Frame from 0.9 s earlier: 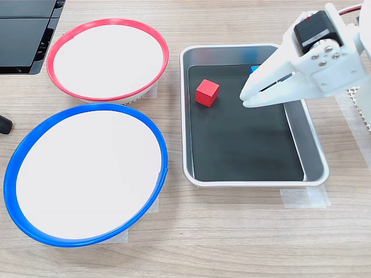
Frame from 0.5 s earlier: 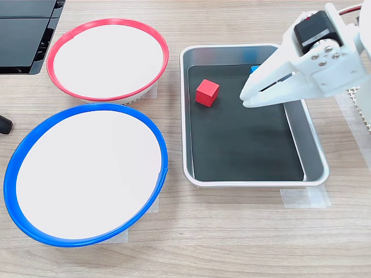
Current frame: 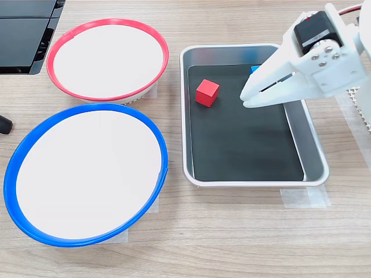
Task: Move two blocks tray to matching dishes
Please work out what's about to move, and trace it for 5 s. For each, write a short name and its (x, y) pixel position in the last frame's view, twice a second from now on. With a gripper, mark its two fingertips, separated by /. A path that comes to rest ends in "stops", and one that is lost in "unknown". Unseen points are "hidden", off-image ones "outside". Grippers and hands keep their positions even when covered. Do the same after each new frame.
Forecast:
red cube: (207, 93) (207, 93) (207, 93) (159, 60) (113, 51) (99, 75) stops
blue cube: (260, 77) (260, 77) (260, 77) (260, 77) (260, 77) (260, 77) (260, 77) (252, 76) (240, 73) (82, 160) (82, 189)
gripper: (253, 89)/(253, 89) (241, 60)/(240, 60) (213, 82)/(204, 96) (188, 59)/(184, 64) (129, 43)/(119, 48) (173, 33)/(173, 34) (261, 57)/(264, 64) (254, 58)/(259, 74) (242, 67)/(243, 73) (100, 143)/(93, 148) (96, 145)/(83, 154)

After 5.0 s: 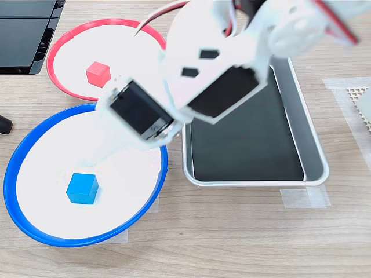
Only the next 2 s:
gripper: (96, 145)/(83, 154) (197, 40)/(197, 40) (252, 90)/(252, 90) (253, 91)/(253, 91) unknown

